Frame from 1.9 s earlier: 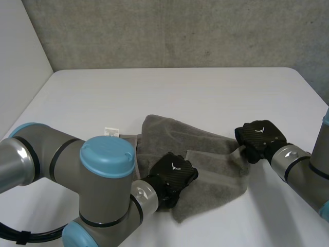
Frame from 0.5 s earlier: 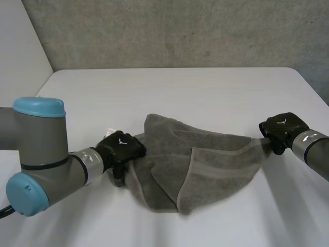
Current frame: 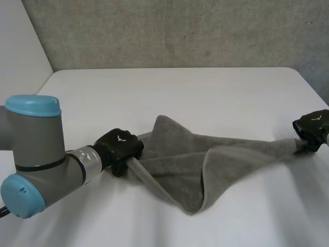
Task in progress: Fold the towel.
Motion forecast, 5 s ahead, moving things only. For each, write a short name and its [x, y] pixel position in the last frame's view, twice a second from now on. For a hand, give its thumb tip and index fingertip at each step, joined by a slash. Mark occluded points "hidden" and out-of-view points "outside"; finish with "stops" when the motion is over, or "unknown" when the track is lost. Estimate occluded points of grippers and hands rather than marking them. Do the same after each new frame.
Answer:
grey towel: [198, 162] [193, 169] [190, 164] [154, 28] [166, 140] [162, 144] [171, 128] [179, 112] [180, 88] [175, 73] [164, 114]
left black-gloved robot hand: [119, 172]/[139, 153] [122, 178]/[144, 157] [124, 156]/[141, 137] [85, 29]/[90, 6] [109, 155]/[121, 137] [103, 146]/[122, 126] [91, 116]/[107, 95] [80, 85]/[92, 63] [75, 51]/[83, 31] [75, 37]/[79, 21] [79, 112]/[86, 97]
right black-gloved robot hand: [311, 149]/[300, 136] [229, 160]/[200, 133] [220, 153]/[202, 142] [248, 25]/[241, 6] [226, 146]/[212, 132] [239, 153]/[226, 138] [260, 122]/[245, 104] [282, 91]/[265, 69] [292, 48]/[279, 32] [288, 27]/[280, 19] [257, 127]/[244, 113]

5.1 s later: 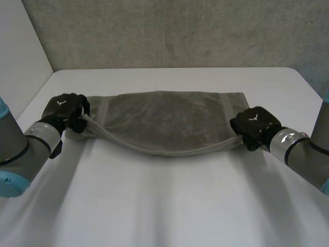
grey towel: [162, 122] [166, 123] [170, 128] [170, 146] [170, 138] [169, 141] [169, 142] [169, 142] [169, 142] [182, 143] [200, 145]
left black-gloved robot hand: [80, 128]/[87, 113] [69, 124]/[75, 110] [62, 126]/[67, 111] [72, 138]/[76, 124] [88, 127]/[89, 109] [86, 126]/[85, 90] [84, 134]/[82, 90] [89, 139]/[90, 94] [91, 139]/[92, 95] [90, 138]/[91, 93] [90, 136]/[90, 91]
right black-gloved robot hand: [250, 147]/[237, 132] [275, 140]/[260, 122] [292, 134]/[275, 117] [272, 134]/[256, 123] [255, 119]/[240, 101] [261, 109]/[239, 80] [267, 126]/[247, 91] [265, 153]/[251, 139] [267, 156]/[253, 144] [285, 152]/[274, 139] [308, 148]/[299, 134]

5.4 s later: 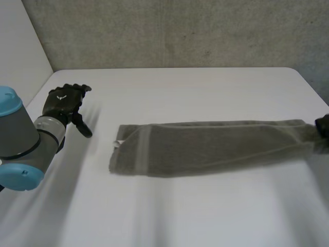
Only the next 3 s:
grey towel: [213, 146] [174, 147] [172, 149] [172, 149] [173, 152] [173, 155] [174, 158]
left black-gloved robot hand: [89, 135]/[90, 89] [89, 129]/[90, 81] [98, 131]/[100, 83] [115, 136]/[120, 86] [128, 144]/[135, 95] [141, 153]/[149, 104] [155, 161]/[163, 113]
right black-gloved robot hand: [326, 145]/[319, 130] [156, 143]/[137, 122] [192, 150]/[161, 110] [227, 173]/[211, 156] [219, 170]/[202, 144] [212, 166]/[194, 131] [204, 162]/[186, 118]

